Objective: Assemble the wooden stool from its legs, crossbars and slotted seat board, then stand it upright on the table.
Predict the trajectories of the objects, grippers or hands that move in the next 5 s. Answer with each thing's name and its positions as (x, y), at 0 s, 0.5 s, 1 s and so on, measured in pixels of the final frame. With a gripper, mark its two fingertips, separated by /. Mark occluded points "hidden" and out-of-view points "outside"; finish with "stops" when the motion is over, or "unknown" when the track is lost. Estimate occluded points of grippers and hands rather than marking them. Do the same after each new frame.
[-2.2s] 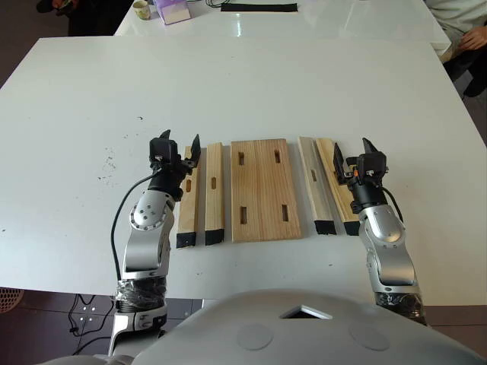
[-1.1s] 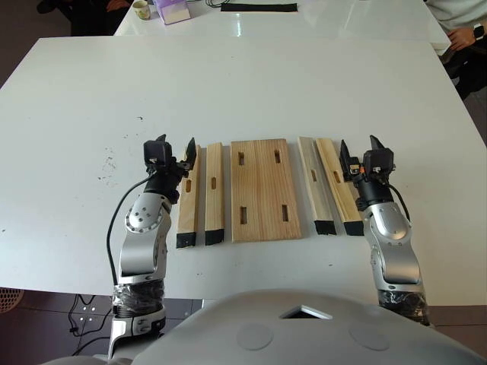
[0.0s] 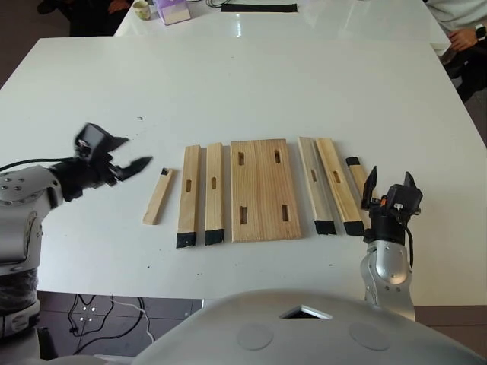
short wooden crossbar: (159, 196) (159, 196) (159, 196) (160, 195) (176, 128) (240, 44) (313, 66) (328, 82) (342, 99) (352, 101) (355, 131)
left gripper: (129, 139)/(152, 157) (144, 189)/(165, 201) (147, 203)/(168, 211) (156, 195)/(174, 197) (168, 129)/(183, 133) (225, 47)/(241, 58) (291, 71)/(304, 87) (303, 89)/(314, 108) (314, 106)/(324, 129) (270, 110)/(283, 127) (255, 112)/(270, 127)
right gripper: (376, 166)/(407, 171) (385, 164)/(419, 170) (384, 153)/(417, 156) (377, 143)/(411, 143) (381, 111)/(415, 107) (369, 74)/(389, 52) (338, 94)/(337, 60) (334, 102)/(331, 73) (330, 109)/(326, 86) (342, 109)/(345, 89) (348, 139)/(348, 122)

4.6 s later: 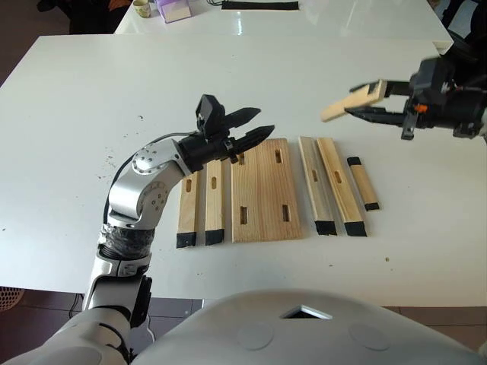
short wooden crossbar: (354, 101) (356, 138) (358, 168) (355, 176) (354, 175) (352, 176) (351, 177) (351, 171) stops
wooden leg with black tip: (339, 186) (339, 186) (342, 189) (348, 198) (344, 199) (341, 201) (338, 200) (339, 193) stops
left gripper: (261, 110)/(275, 126) (254, 113)/(269, 128) (250, 116)/(266, 130) (259, 123)/(274, 138) (262, 127)/(276, 142) (264, 131)/(278, 146) (263, 130)/(277, 145) (261, 127)/(275, 141) (259, 126)/(275, 140) (258, 127)/(273, 140) (251, 124)/(267, 137)
right gripper: (345, 109)/(349, 90) (349, 147)/(348, 130) (353, 176)/(348, 161) (350, 182)/(347, 167) (345, 186)/(347, 170) (341, 190)/(345, 173) (338, 180)/(343, 162) (339, 125)/(350, 98) (310, 118)/(323, 87) (300, 130)/(311, 97) (306, 217)/(306, 184)

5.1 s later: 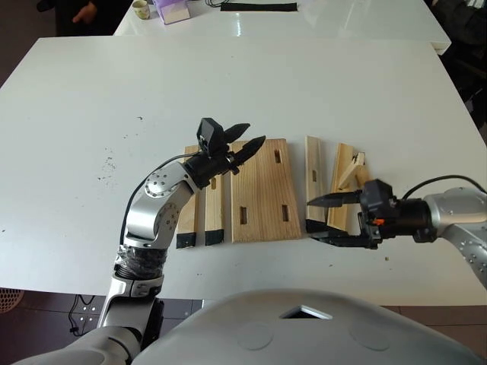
short wooden crossbar: (351, 171) (351, 171) (348, 161) (346, 157) (346, 157) (344, 155) (341, 153) (361, 103) (380, 52) (378, 58) (369, 82)
wooden leg with black tip: (339, 193) (339, 193) (338, 184) (338, 180) (337, 180) (335, 177) (332, 174) (323, 129) (291, 91) (275, 99) (271, 120)
left gripper: (250, 124)/(266, 136) (250, 124)/(266, 135) (249, 122)/(266, 133) (245, 122)/(262, 133) (240, 125)/(257, 134) (239, 126)/(256, 135) (241, 126)/(258, 135) (248, 115)/(263, 130) (273, 104)/(283, 129) (288, 94)/(295, 125) (290, 110)/(295, 140)
right gripper: (309, 236)/(307, 203) (316, 252)/(313, 224) (330, 242)/(329, 216) (336, 227)/(340, 206) (335, 208)/(349, 194) (334, 198)/(353, 188) (333, 194)/(354, 186) (337, 166)/(353, 149) (336, 152)/(348, 126) (329, 164)/(338, 133) (322, 178)/(329, 147)

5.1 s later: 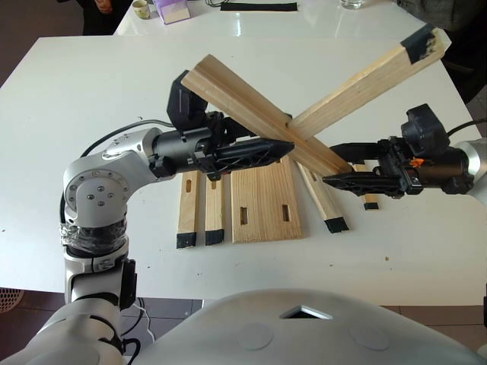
short wooden crossbar: (368, 84) (356, 97) (326, 126) (291, 160) (262, 187) (260, 193) (261, 198) (265, 201) (268, 194) (270, 183) (270, 185)
wooden leg with black tip: (270, 122) (270, 129) (251, 149) (226, 171) (207, 189) (205, 193) (207, 197) (212, 201) (217, 192) (219, 179) (219, 182)
slotted wooden seat board: (263, 189) (263, 189) (264, 190) (264, 190) (264, 190) (263, 191) (262, 190) (264, 187) (266, 182) (268, 176) (268, 176)
left gripper: (290, 116)/(294, 145) (284, 130)/(291, 150) (262, 150)/(270, 168) (237, 172)/(244, 189) (216, 191)/(223, 206) (214, 195)/(221, 210) (216, 198)/(223, 214) (222, 202)/(228, 218) (226, 195)/(233, 211) (222, 184)/(231, 200) (196, 181)/(211, 197)
right gripper: (322, 179)/(329, 148) (321, 185)/(322, 152) (324, 189)/(327, 159) (329, 193)/(335, 166) (332, 197)/(342, 172) (332, 199)/(341, 174) (329, 200)/(339, 176) (325, 202)/(335, 178) (322, 200)/(332, 176) (323, 197)/(334, 174) (337, 199)/(353, 180)

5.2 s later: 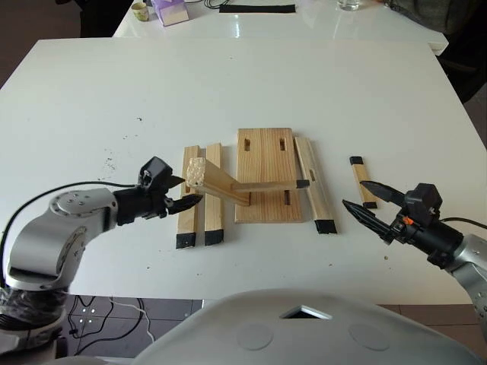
wooden leg with black tip: (189, 196) (180, 200) (169, 193) (160, 141) (173, 19) (276, 36) (358, 49) (359, 45) (361, 40) (363, 71) (357, 140)
left gripper: (185, 179)/(203, 195) (172, 203)/(191, 217) (152, 203)/(171, 212) (145, 156)/(165, 160) (150, 45)/(177, 55) (217, 70)/(237, 96) (271, 88)/(286, 126) (274, 80)/(287, 118) (277, 72)/(289, 110) (243, 78)/(256, 110) (193, 123)/(206, 147)
right gripper: (342, 200)/(360, 182) (340, 198)/(358, 179) (338, 198)/(356, 180) (345, 179)/(363, 160) (364, 134)/(382, 112) (358, 97)/(363, 56) (352, 68)/(348, 12) (345, 67)/(350, 18) (338, 67)/(351, 23) (339, 96)/(356, 64) (340, 160)/(351, 139)

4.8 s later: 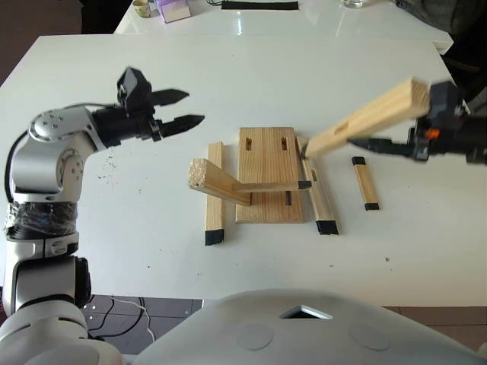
short wooden crossbar: (270, 186) (270, 186) (264, 184) (259, 183) (256, 185) (261, 186) (267, 183) (271, 181) (271, 180) (271, 180) (274, 190)
wooden leg with black tip: (219, 183) (219, 183) (213, 178) (207, 173) (205, 171) (209, 174) (215, 178) (220, 182) (220, 182) (220, 182) (221, 192)
wooden leg with black tip: (365, 119) (345, 172) (338, 174) (333, 177) (330, 184) (335, 184) (340, 176) (339, 168) (336, 170) (335, 172) (334, 176)
left gripper: (189, 94)/(205, 117) (199, 165)/(207, 191) (204, 171)/(212, 196) (209, 176)/(216, 200) (210, 177)/(219, 199) (215, 178)/(224, 197) (221, 180)/(231, 198) (224, 186)/(233, 205) (224, 187)/(232, 208) (225, 189)/(234, 211) (228, 194)/(237, 215)
right gripper: (347, 140)/(361, 120) (330, 189)/(336, 167) (324, 191)/(332, 170) (319, 195)/(328, 174) (315, 202)/(325, 182) (320, 203)/(328, 182) (325, 195)/(333, 174) (324, 186)/(331, 167) (322, 187)/(328, 168) (321, 188)/(327, 167) (320, 194)/(326, 174)

